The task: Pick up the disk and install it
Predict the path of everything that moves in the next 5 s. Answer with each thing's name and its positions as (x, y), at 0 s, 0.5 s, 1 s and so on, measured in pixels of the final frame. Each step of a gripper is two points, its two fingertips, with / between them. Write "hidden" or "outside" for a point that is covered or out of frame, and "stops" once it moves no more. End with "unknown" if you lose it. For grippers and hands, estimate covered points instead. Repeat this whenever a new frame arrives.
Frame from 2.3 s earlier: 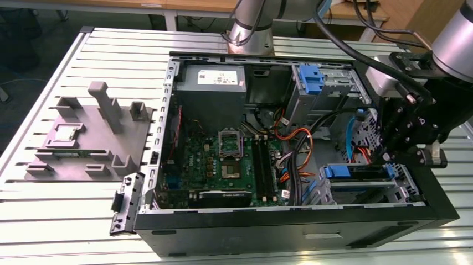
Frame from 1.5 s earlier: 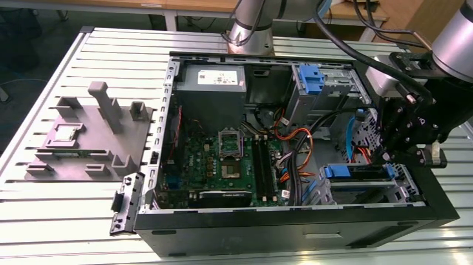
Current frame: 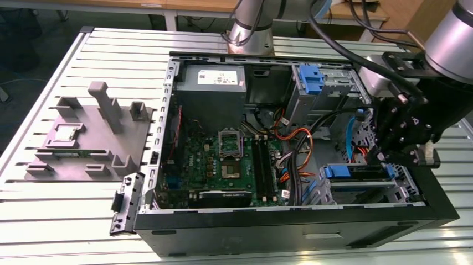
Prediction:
gripper: (375, 161)/(375, 161) (365, 161)/(365, 161) (367, 159)/(367, 159) (371, 152)/(371, 152) (369, 144)/(369, 144) (366, 136)/(366, 136) (365, 130)/(365, 130) (363, 124)/(363, 124) (361, 119)/(361, 119) (360, 114)/(360, 114) (359, 110)/(359, 110)

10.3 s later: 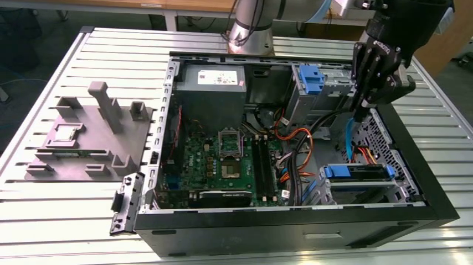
gripper: (356, 111)/(359, 116) (356, 109)/(360, 114) (357, 110)/(360, 115) (355, 112)/(359, 118) (356, 117)/(357, 119) (357, 120)/(357, 121) (358, 123)/(361, 127) (359, 126)/(363, 131) (361, 128)/(362, 130) (361, 130)/(363, 132) (362, 136)/(364, 138)

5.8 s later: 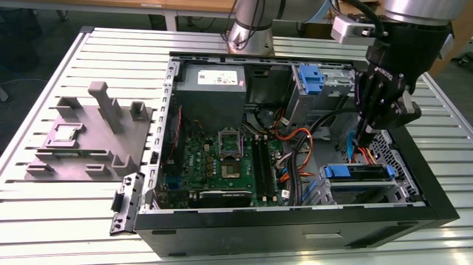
gripper: (362, 139)/(364, 142) (361, 139)/(363, 141) (363, 144)/(364, 147) (364, 149)/(366, 152) (365, 151)/(367, 154) (364, 147)/(365, 150) (364, 153)/(366, 156) stops

